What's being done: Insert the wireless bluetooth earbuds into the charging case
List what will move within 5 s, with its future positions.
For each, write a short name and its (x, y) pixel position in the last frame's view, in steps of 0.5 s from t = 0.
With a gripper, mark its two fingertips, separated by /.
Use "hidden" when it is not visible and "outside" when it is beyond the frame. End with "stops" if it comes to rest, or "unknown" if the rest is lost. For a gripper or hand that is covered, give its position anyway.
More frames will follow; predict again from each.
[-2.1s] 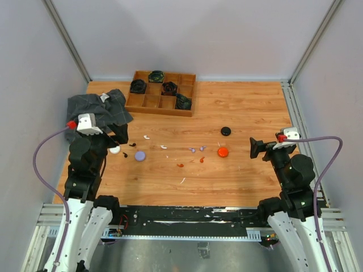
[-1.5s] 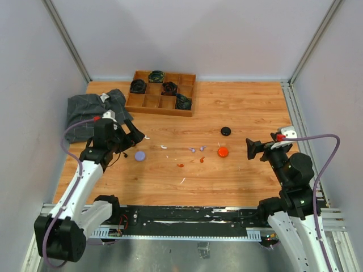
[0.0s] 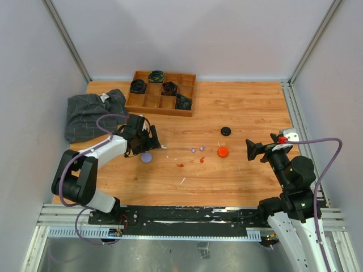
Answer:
purple charging case: (146, 158) (147, 158) (147, 158) (148, 158) (149, 158) (150, 158) hidden (180, 146) (182, 148) stops
robot's left gripper: (145, 151)/(160, 146) (137, 152)/(153, 147) (138, 155)/(152, 150) (140, 159)/(153, 154) (141, 158)/(151, 154) (151, 151)/(161, 149) (168, 143)/(178, 146) (178, 142)/(186, 150) (181, 141)/(188, 151) stops
robot's right gripper: (248, 138)/(271, 133) (248, 138)/(271, 133) (248, 138)/(272, 133) (248, 138)/(272, 133) (246, 138)/(269, 133) (235, 140)/(255, 133) (219, 135)/(235, 126) (200, 139)/(210, 132) (185, 144)/(192, 139) (182, 148)/(186, 145) (183, 146)/(185, 144)

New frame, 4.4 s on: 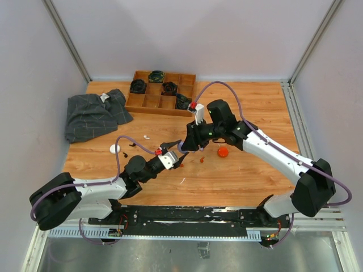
robot's left gripper: (182, 141)/(189, 151) (182, 141)/(189, 151) (179, 144)/(187, 159) (181, 149)/(185, 162) (185, 152)/(186, 161) (185, 153)/(185, 159) (185, 154)/(185, 158) (184, 153)/(184, 160) (184, 155)/(184, 159) (178, 152)/(179, 155) (178, 150)/(179, 154)
robot's right gripper: (182, 148)/(186, 145) (182, 147)/(185, 145) (187, 145)/(189, 142) (190, 149)/(191, 145) (189, 153)/(189, 149) (188, 156)/(187, 152) (187, 155)/(186, 151) (186, 155)/(185, 151) (185, 156)/(185, 152) (185, 153)/(185, 141) (181, 151)/(182, 137)

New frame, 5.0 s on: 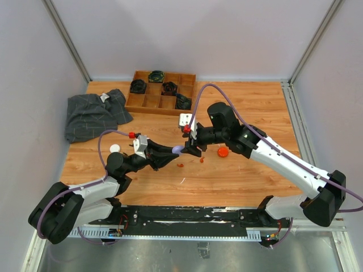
purple charging case: (178, 150) (178, 150) (179, 152) (173, 150) (165, 145) stops
robot's left gripper: (178, 150)/(179, 154) (177, 151)/(178, 155) (177, 154)/(178, 158) (171, 152)/(173, 156) (164, 147)/(166, 150) stops
robot's right gripper: (181, 151)/(182, 137) (181, 150)/(183, 136) (181, 143)/(185, 130) (188, 143)/(194, 132) (196, 148)/(202, 140) (195, 150)/(201, 144) (191, 151)/(197, 144) (195, 150)/(200, 143) (195, 146)/(200, 139) (192, 151)/(195, 146) (193, 152)/(195, 148)

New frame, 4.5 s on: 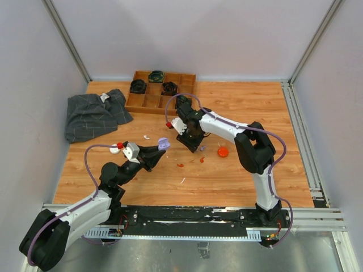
purple charging case: (163, 143) (163, 143) (163, 143) (161, 141) (159, 139) (158, 137) (160, 138) (159, 138) stops
purple earbud: hidden hidden (195, 150) (188, 144) (180, 138) (172, 132) (166, 133) (161, 135) (159, 137) stops
robot's left gripper: (162, 147)/(165, 149) (162, 146)/(164, 149) (162, 146)/(164, 149) (159, 142)/(162, 145) (155, 139)/(158, 143) (157, 139)/(160, 143) (160, 140)/(162, 144) (159, 140)/(162, 144) (157, 139)/(160, 142) stops
robot's right gripper: (192, 152)/(195, 147) (193, 152)/(195, 148) (193, 152)/(194, 149) (189, 146)/(191, 144) (181, 139)/(183, 136) (171, 134)/(173, 132) (165, 134)/(167, 131) (161, 135)/(163, 133) (156, 138)/(158, 136) (157, 138)/(160, 135) (163, 141)/(170, 132)

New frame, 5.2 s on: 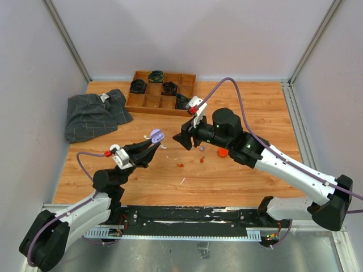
robot's right gripper: (173, 136)/(181, 126) (195, 141)/(203, 131) (198, 145)/(206, 138) (197, 150)/(204, 144) (199, 152)/(205, 147) (200, 152)/(207, 146) (199, 151)/(204, 146) (200, 151)/(202, 148) (201, 147)/(203, 145) (192, 133)/(194, 130) (175, 131)/(177, 129)

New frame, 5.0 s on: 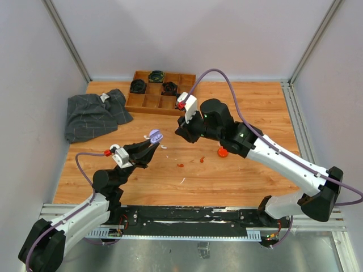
purple charging case: (155, 136) (155, 136) (155, 137) (156, 137) (156, 137) (157, 138) (163, 143) (168, 149) (169, 149) stops
purple earbud: (158, 137) hidden hidden hidden hidden hidden hidden (171, 154) hidden hidden hidden
purple earbud: hidden hidden (154, 138) (154, 139) (154, 139) (155, 141) (161, 147) (166, 152) hidden hidden hidden
robot's left gripper: (155, 139)/(158, 142) (156, 139)/(159, 142) (156, 139)/(159, 142) (156, 139)/(159, 143) (156, 139)/(159, 143) (157, 140)/(159, 143) (165, 149)/(168, 153) (170, 154)/(171, 158) (168, 150)/(170, 153) (168, 148)/(170, 151) (171, 150)/(173, 153)
robot's right gripper: (176, 131)/(178, 128) (159, 135)/(160, 132) (153, 138)/(155, 135) (152, 139)/(154, 136) (152, 141)/(155, 136) (155, 148)/(164, 130) (176, 156)/(178, 131) (174, 164)/(171, 141) (174, 165)/(170, 143) (179, 161)/(178, 139) (177, 157)/(176, 142)

